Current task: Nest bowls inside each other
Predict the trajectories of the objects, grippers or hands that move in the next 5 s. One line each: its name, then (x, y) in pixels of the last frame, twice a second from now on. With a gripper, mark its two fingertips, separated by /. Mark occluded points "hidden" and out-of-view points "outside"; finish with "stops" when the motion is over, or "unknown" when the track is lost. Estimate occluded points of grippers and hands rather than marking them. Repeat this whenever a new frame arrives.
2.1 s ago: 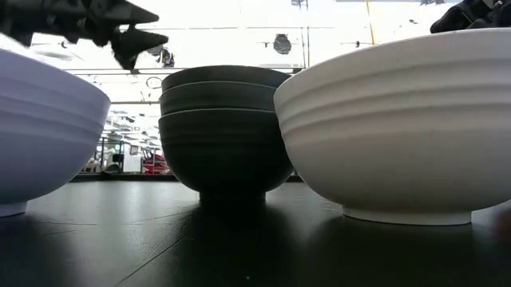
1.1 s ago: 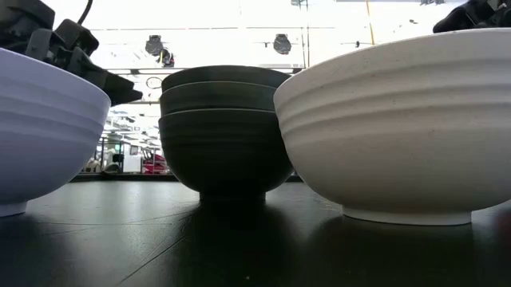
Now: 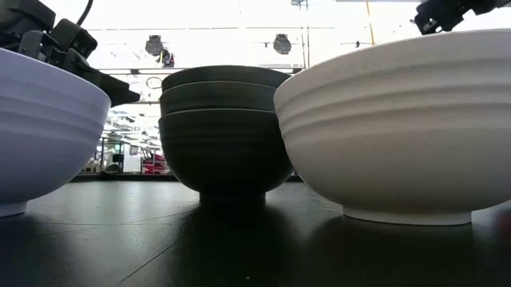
pink bowl: hidden hidden hidden hidden hidden hidden hidden hidden (418, 12) (401, 7) (371, 1)
left gripper: (129, 85)/(141, 96) (130, 83)/(142, 95) (130, 82)/(142, 93) (131, 80)/(142, 92) (130, 80)/(142, 91) (130, 80)/(142, 91) (128, 77)/(141, 89) (128, 76)/(141, 87) stops
right gripper: (427, 30)/(418, 20) (444, 55)/(429, 50) (462, 79)/(440, 81) (479, 104)/(451, 112) (481, 121)/(458, 127) (483, 138)/(467, 142) (483, 142)/(478, 144) (474, 114)/(469, 116) (458, 47)/(453, 50) outside outside

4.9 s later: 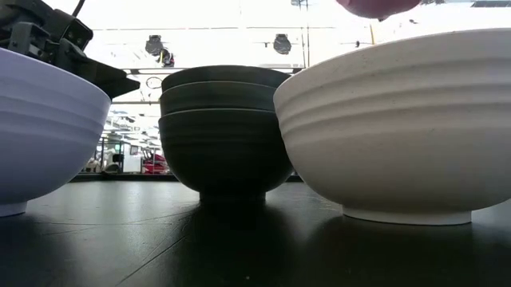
pink bowl: (378, 0) (341, 4) (304, 8) (281, 14) (260, 30) (251, 45) (257, 65) (268, 90) (280, 94) (293, 84) (299, 76)
stack of dark bowls: (231, 133) (231, 133) (231, 133) (231, 133) (231, 133) (231, 133) (251, 132) (275, 132) (289, 134) (297, 134) (298, 132)
white bowl: (407, 126) (407, 126) (407, 126) (407, 126) (407, 126) (407, 126) (411, 125) (411, 125) (414, 125) (419, 123) (428, 119)
left gripper: (126, 74)/(141, 84) (126, 76)/(140, 86) (125, 77)/(140, 88) (125, 78)/(140, 88) (125, 79)/(139, 89) (124, 83)/(138, 92) (124, 83)/(138, 92) (124, 84)/(138, 94) (123, 86)/(138, 96) stops
right gripper: outside outside (307, 16)/(305, 21) (299, 22)/(296, 26) (275, 41)/(278, 46) (263, 54)/(267, 58) (263, 78)/(268, 81) (270, 96)/(275, 97) (278, 98)/(284, 99) (288, 88)/(293, 89) (293, 81)/(299, 81)

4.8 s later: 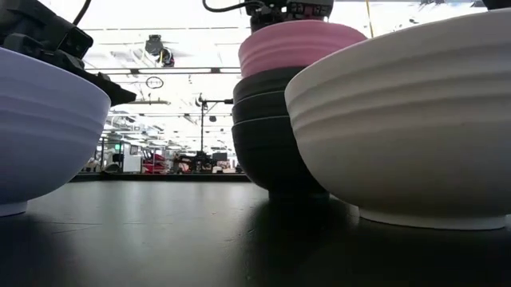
pink bowl: (302, 65) (295, 91) (297, 102) (289, 111) (284, 117) (285, 117) (289, 117) (292, 117) stops
stack of dark bowls: (298, 133) (299, 132) (299, 132) (291, 137) (285, 140) (286, 140) (289, 140) stops
white bowl: (425, 120) (434, 117) stops
right gripper: (294, 72)/(299, 73) (293, 94)/(299, 95) (297, 106)/(303, 107) (287, 110)/(293, 111) (283, 111)/(288, 112) (285, 112)/(290, 112) (288, 112)/(294, 112) (288, 112)/(299, 113) (287, 104)/(305, 105) (288, 86)/(309, 87) (296, 72)/(313, 72)

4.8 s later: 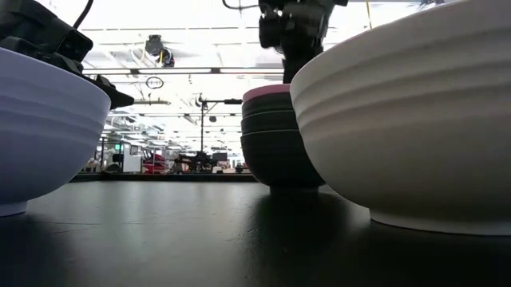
right gripper: (287, 80)/(310, 78) (308, 60)/(318, 63) (329, 41)/(327, 48) (362, 44)/(354, 54) (387, 59)/(377, 70) (397, 67)/(385, 78) (402, 72)/(390, 83) (406, 74)/(394, 86) (413, 79)/(401, 90) (415, 83)/(403, 94) (415, 84)/(403, 96)

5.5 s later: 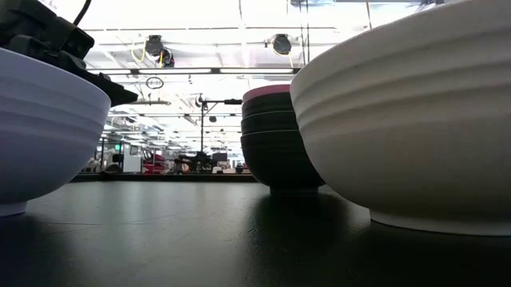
left gripper: (124, 88)/(138, 96) (121, 77)/(137, 87) (129, 30)/(144, 43) (134, 28)/(145, 30) (139, 25)/(147, 18) (145, 22)/(148, 5) (131, 35)/(118, 9) (89, 81)/(98, 66) (52, 96)/(75, 91) (30, 100)/(57, 100) (34, 104)/(57, 104)

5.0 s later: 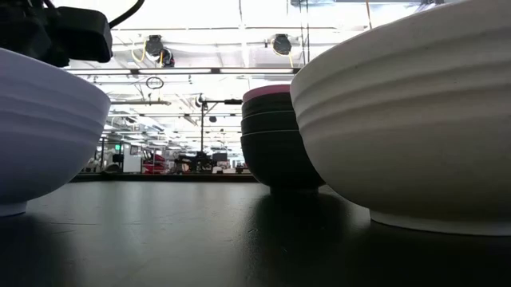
lavender bowl: (28, 130) (28, 130) (24, 126) (27, 77) (34, 45) (41, 18) (67, 10) (81, 22) (89, 29) (93, 32) (95, 33)
left gripper: (34, 104)/(57, 104) (36, 120)/(44, 121) (34, 120)/(39, 122) (32, 90)/(37, 93) (28, 61)/(32, 65) (22, 33)/(26, 38) (42, 25)/(45, 30) (59, 40)/(61, 45) (69, 47)/(71, 51) (75, 47)/(77, 52) (78, 48)/(80, 53)

